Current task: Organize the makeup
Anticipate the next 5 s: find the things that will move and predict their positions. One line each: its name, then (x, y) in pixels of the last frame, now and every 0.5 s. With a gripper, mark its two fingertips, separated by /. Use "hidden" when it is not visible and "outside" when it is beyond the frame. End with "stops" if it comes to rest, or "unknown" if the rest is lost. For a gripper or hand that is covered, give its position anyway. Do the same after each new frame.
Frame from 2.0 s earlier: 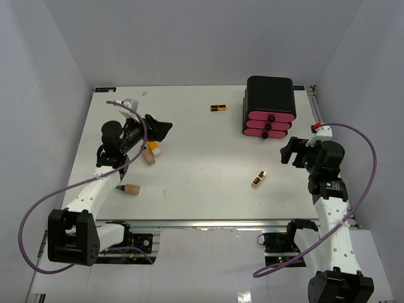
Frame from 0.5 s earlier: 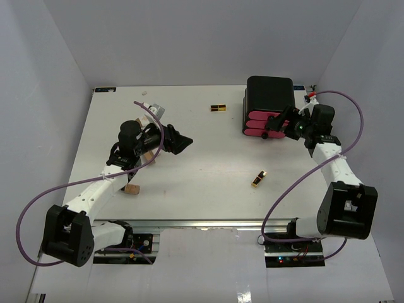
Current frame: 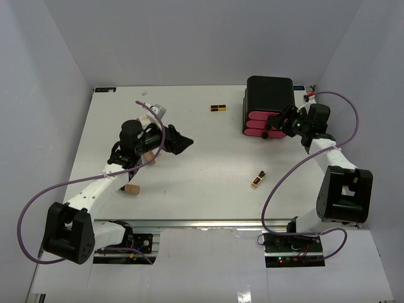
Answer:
pink drawer with black knob: (271, 114) (271, 114) (271, 116) (271, 122) (271, 124) (271, 125) stops
robot's right gripper: (268, 121)/(276, 125) (268, 117)/(274, 121) (269, 120)/(273, 122) (269, 133)/(274, 135) (264, 134)/(278, 139) (258, 158)/(270, 152) (262, 188)/(261, 167) (257, 190)/(250, 175) (261, 186)/(255, 174) (259, 181)/(257, 176) (251, 168)/(251, 162)

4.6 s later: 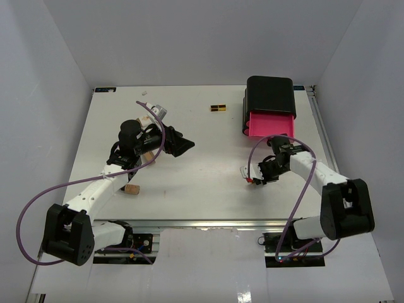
robot's left gripper: (183, 134)/(194, 143) (184, 135)/(194, 143) (184, 135)/(195, 144) (184, 136)/(195, 144) (185, 137)/(196, 144) (196, 127)/(210, 131) (207, 104)/(218, 116) (212, 104)/(219, 117) (211, 99)/(217, 111) (215, 104)/(219, 112) (221, 110)/(223, 115)
robot's right gripper: (258, 181)/(256, 176) (252, 157)/(253, 151) (267, 128)/(270, 123) (275, 127)/(279, 122) (274, 130)/(283, 122) (269, 154)/(279, 142) (270, 160)/(276, 144) stops

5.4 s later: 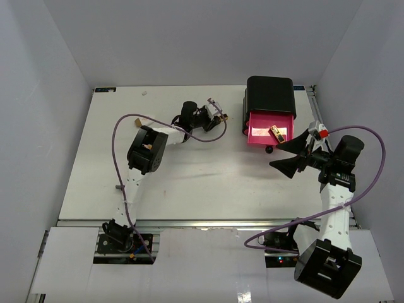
black and gold lipstick: (220, 119) (221, 122) (246, 120) (264, 126) (266, 118) (265, 125) (264, 127) (264, 127) (264, 127) (262, 124) hidden
pink drawer with black knob: (270, 131) (270, 131) (270, 131) (270, 131) (270, 131) (270, 131) (270, 131) (270, 131) (270, 131) (268, 127) (268, 121)
robot's left gripper: (217, 117)/(220, 121) (206, 120)/(210, 124) (236, 119)/(238, 124) (261, 125)/(265, 130) (263, 117)/(267, 121) (259, 118)/(269, 130) (247, 109)/(261, 125) (188, 134)/(202, 145) (186, 142)/(200, 152) stops
robot's right gripper: (270, 161)/(276, 145) (271, 160)/(279, 145) (277, 156)/(288, 143) (278, 156)/(289, 143) (278, 156)/(289, 143) (279, 156)/(290, 143) (270, 164)/(279, 148) (259, 162)/(261, 153) (269, 166)/(271, 162) (272, 152)/(274, 148) (272, 137)/(273, 134)

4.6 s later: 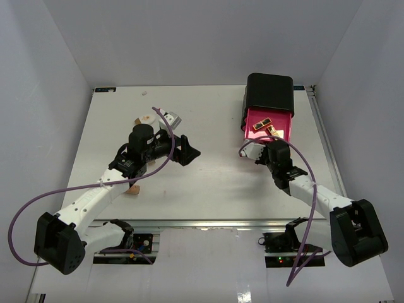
pink drawer with black knob: (268, 127) (268, 120) (269, 113) (269, 109) (272, 109) stops
robot's right gripper: (272, 149)/(273, 146) (272, 134)/(274, 132) (274, 120)/(276, 117) (276, 118)/(279, 115) (280, 117)/(284, 115) (261, 127)/(275, 121) (261, 133)/(275, 135) (265, 127)/(276, 131) (267, 122)/(274, 125) (269, 121)/(273, 124) (271, 134)/(275, 136)

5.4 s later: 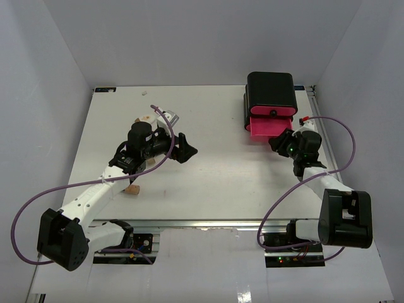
beige foundation bottle: (147, 155) (147, 155) (147, 155) (147, 155) (146, 156) (148, 156) (193, 138) (254, 122) hidden (275, 129) (274, 137)
robot's left gripper: (183, 140)/(197, 150) (178, 142)/(193, 148) (160, 150)/(176, 147) (140, 154)/(151, 148) (141, 156)/(150, 152) (142, 157)/(148, 154) (185, 140)/(192, 140) (248, 122)/(253, 127) (269, 118)/(274, 123) (273, 126)/(278, 131) (275, 122)/(284, 131)
robot's right gripper: (269, 141)/(276, 143) (260, 148)/(274, 147) (256, 165)/(265, 149) (259, 169)/(269, 152) (260, 168)/(270, 152) (262, 168)/(272, 151) (266, 165)/(278, 150) (272, 163)/(286, 149) stops

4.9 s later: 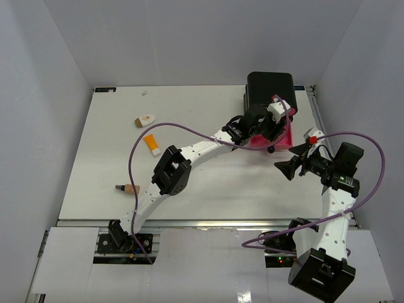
beige foundation bottle: (128, 189) (128, 189) (128, 189) (128, 189) (128, 189) (135, 181) (188, 152) (258, 129) (259, 134) (260, 138) (260, 139)
robot's left gripper: (275, 123)/(283, 132) (260, 119)/(271, 129) (150, 150)/(167, 142) (126, 193)/(136, 175) (129, 197)/(136, 183) (137, 185)/(141, 177) (197, 153)/(203, 150) (254, 132)/(261, 137) (255, 130)/(262, 135) (259, 128)/(269, 136) (237, 119)/(252, 129)

